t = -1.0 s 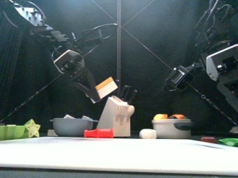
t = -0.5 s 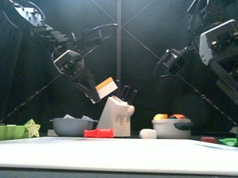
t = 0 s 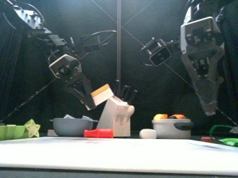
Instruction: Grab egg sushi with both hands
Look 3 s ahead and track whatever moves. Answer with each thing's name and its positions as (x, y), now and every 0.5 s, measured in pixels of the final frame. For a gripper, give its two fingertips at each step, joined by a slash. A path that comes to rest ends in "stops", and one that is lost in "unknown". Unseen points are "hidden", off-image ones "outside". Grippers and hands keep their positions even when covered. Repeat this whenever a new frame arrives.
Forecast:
egg sushi toy: (99, 97) (102, 84) (99, 64) (100, 63) (104, 66) (104, 66) (106, 69)
robot's left gripper: (98, 101)/(95, 101) (105, 90)/(101, 86) (103, 73)/(94, 62) (104, 75)/(98, 62) (107, 77)/(102, 64) stops
robot's right gripper: (208, 95)/(211, 107) (149, 66)/(157, 84) (128, 43)/(132, 62) (114, 27)/(118, 49) (101, 40)/(108, 59) (100, 47)/(108, 65) (102, 51)/(108, 65)

